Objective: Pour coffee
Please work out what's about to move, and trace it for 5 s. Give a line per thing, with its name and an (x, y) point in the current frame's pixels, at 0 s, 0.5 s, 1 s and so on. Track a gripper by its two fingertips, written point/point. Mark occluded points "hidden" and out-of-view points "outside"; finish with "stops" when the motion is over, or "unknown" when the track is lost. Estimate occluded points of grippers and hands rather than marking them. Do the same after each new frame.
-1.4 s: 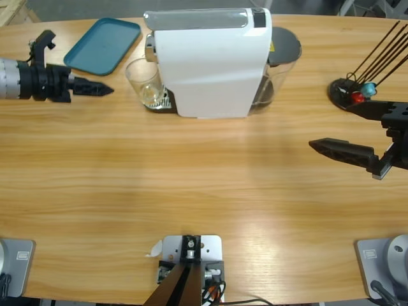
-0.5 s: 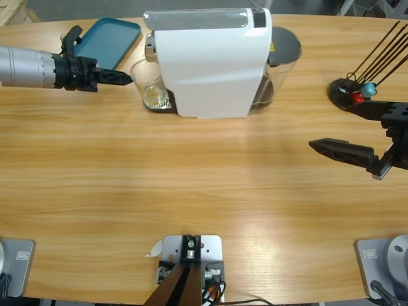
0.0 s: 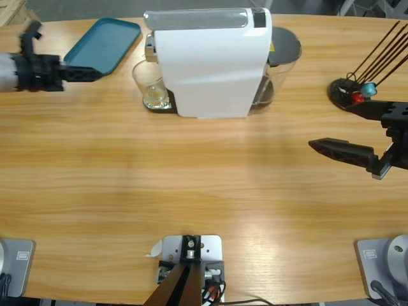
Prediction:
left gripper: (103, 75)/(101, 73) (82, 90)/(69, 82) (60, 106)/(36, 91) (48, 115)/(17, 97) stops
right gripper: (308, 143)/(345, 108) outside outside outside outside outside (252, 4)/(253, 1) (255, 4)/(257, 1) (256, 5)/(258, 2) stops

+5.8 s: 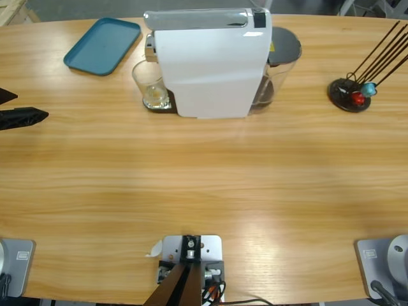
left gripper: (49, 114)/(18, 96) (59, 118)/(27, 96) (67, 121)/(34, 94) (69, 115)/(37, 83) (70, 114)/(38, 81) stops
right gripper: outside outside (276, 121)/(306, 83) (290, 147)/(318, 104) (290, 153)/(317, 110) (288, 154)/(315, 111) (286, 154)/(313, 111) (285, 154)/(311, 112) stops

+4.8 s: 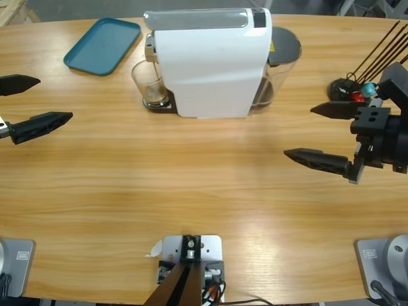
left gripper: (73, 114)/(41, 81) (73, 114)/(41, 81) (74, 115)/(43, 82) (75, 115)/(43, 82) (75, 115)/(43, 82) (80, 118)/(49, 86) (84, 121)/(54, 89) (103, 115)/(74, 86) (126, 107)/(99, 81) (145, 100)/(121, 76) (153, 94)/(127, 72)

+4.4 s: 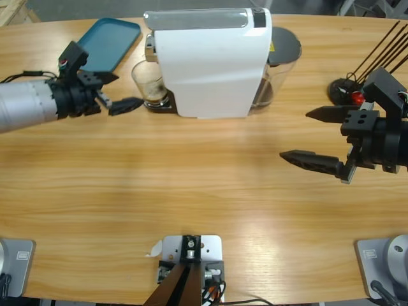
clear glass cup: (151, 84) (151, 84) (151, 84) (151, 84) (151, 83) (149, 82) (143, 81) (132, 73) (107, 38) (92, 24) (88, 33)
left gripper: (144, 101)/(119, 77) (151, 95)/(126, 73) (158, 90)/(132, 68) (164, 87)/(139, 66) (167, 90)/(145, 71) (165, 87)/(146, 69) (159, 87)/(139, 70) (149, 78)/(127, 62) (125, 36)/(100, 25) (107, 18)/(86, 12) (103, 28)/(83, 20)
right gripper: (279, 154)/(305, 115) (279, 154)/(305, 115) (279, 154)/(305, 115) (279, 154)/(305, 115) (279, 154)/(305, 115) (279, 154)/(305, 115) (279, 154)/(305, 115) (280, 154)/(306, 114) (284, 153)/(311, 112) (287, 154)/(314, 112) (289, 151)/(316, 109)

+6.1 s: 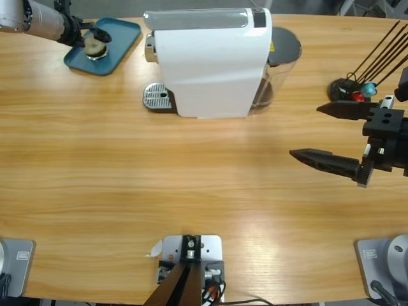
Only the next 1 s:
left gripper: (112, 40)/(96, 25) (84, 25)/(56, 9) (92, 115)/(80, 87)
right gripper: (289, 152)/(316, 109) (289, 152)/(316, 109) (280, 156)/(306, 115)

